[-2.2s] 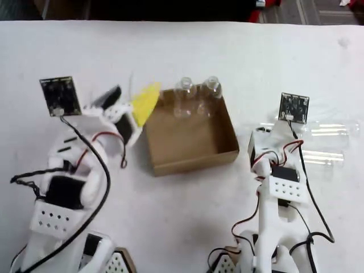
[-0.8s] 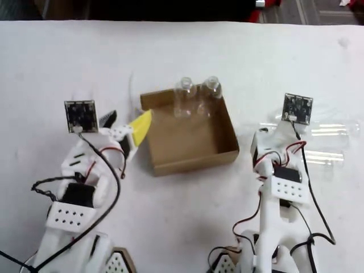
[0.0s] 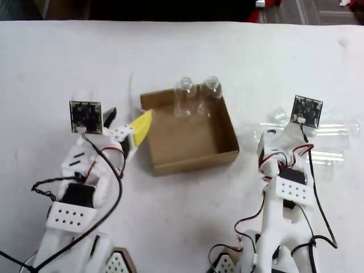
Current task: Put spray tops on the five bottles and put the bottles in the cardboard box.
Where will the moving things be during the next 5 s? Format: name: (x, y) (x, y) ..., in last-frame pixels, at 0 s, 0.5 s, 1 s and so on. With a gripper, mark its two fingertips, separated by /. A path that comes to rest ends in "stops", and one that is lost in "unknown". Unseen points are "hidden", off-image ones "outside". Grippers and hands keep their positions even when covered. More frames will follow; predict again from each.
clear plastic bottle: (268, 134) (268, 134) (268, 134) (268, 134) (268, 134) (268, 134) (268, 134) (267, 133) hidden (219, 119) (205, 115)
clear plastic bottle: (312, 159) (312, 159) (312, 159) (312, 159) (312, 159) (312, 159) (312, 159) (313, 166) (312, 162) (307, 153) (306, 151)
right gripper: (276, 141)/(283, 143) (276, 141)/(283, 143) (297, 129)/(304, 131) (308, 122)/(315, 121) (282, 133)/(288, 121) (266, 139)/(270, 118) (260, 143)/(262, 121) (258, 143)/(259, 125) (264, 125)/(269, 112) (221, 106)/(230, 97) (193, 95)/(204, 88)

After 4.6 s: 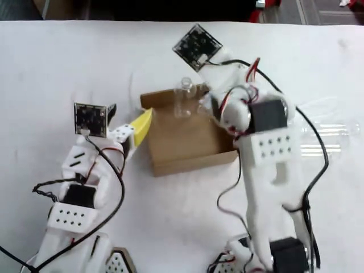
clear plastic bottle: (219, 119) (201, 114) (184, 109) (168, 105) (164, 106) (160, 107) (160, 105) (159, 106) (160, 105) stops
left gripper: (115, 104)/(152, 109) (111, 102)/(148, 106) (107, 101)/(144, 104) (104, 100)/(140, 102) stops
right gripper: (209, 102)/(219, 94) (189, 93)/(200, 86) (169, 83)/(181, 78) (153, 77)/(165, 73) (150, 84)/(162, 81) (147, 85)/(157, 82) (147, 83)/(157, 79) (146, 83)/(157, 80) (147, 81)/(158, 78) (150, 83)/(171, 74) (151, 83)/(174, 73)

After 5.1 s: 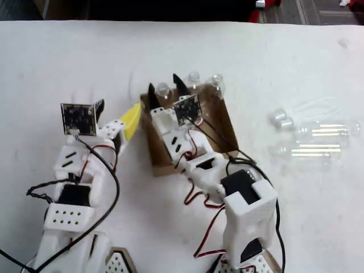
right gripper: (151, 83)/(174, 73) (161, 70)/(176, 64) (171, 58)/(178, 55) (245, 78)/(251, 77) (296, 107)/(301, 109) (290, 137)/(295, 139) (284, 148)/(288, 151) (292, 145)/(296, 147) (295, 146)/(299, 148) (293, 150)/(298, 152) (302, 146)/(308, 147)

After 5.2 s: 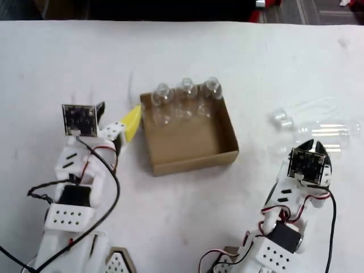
right gripper: (313, 139)/(318, 141) (326, 136)/(331, 138) (319, 143)/(325, 143) (307, 152)/(313, 149) (295, 161)/(301, 155) (294, 163)/(299, 152) (295, 161)/(298, 146) (298, 155)/(299, 134) (298, 153)/(299, 131) (297, 153)/(298, 132) (298, 151)/(299, 134)

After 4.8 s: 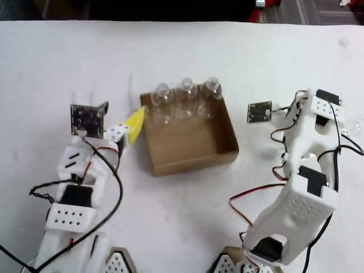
clear plastic bottle: (306, 151) (312, 152) (304, 132) hidden (254, 101) (254, 101) (254, 106) (253, 110) stops
clear plastic bottle: (328, 132) (330, 131) (331, 132) (330, 133) (331, 133) (331, 131) (334, 131) (337, 133) stops
right gripper: (297, 154)/(298, 133) (299, 147)/(300, 135) (296, 131)/(300, 121) (290, 117)/(296, 108) (288, 113)/(295, 105) (290, 114)/(300, 101) (313, 128)/(318, 106) (312, 134)/(316, 111) (317, 139)/(320, 117) (315, 138)/(318, 122) (320, 129)/(324, 114)

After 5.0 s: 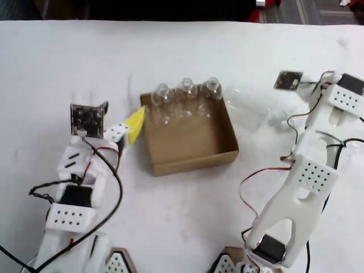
clear plastic bottle: (337, 135) (338, 121) (337, 109) hidden hidden (213, 129) (192, 116) (182, 124) (177, 130) (176, 132) (178, 134)
right gripper: (320, 129)/(324, 114) (325, 104)/(333, 92) (321, 92)/(331, 81) (292, 93)/(303, 85) (258, 98)/(271, 93) (197, 97)/(209, 92) (180, 81)/(192, 78) (170, 95)/(182, 92) (165, 104)/(176, 101) (163, 107)/(174, 104) (165, 109)/(181, 103)

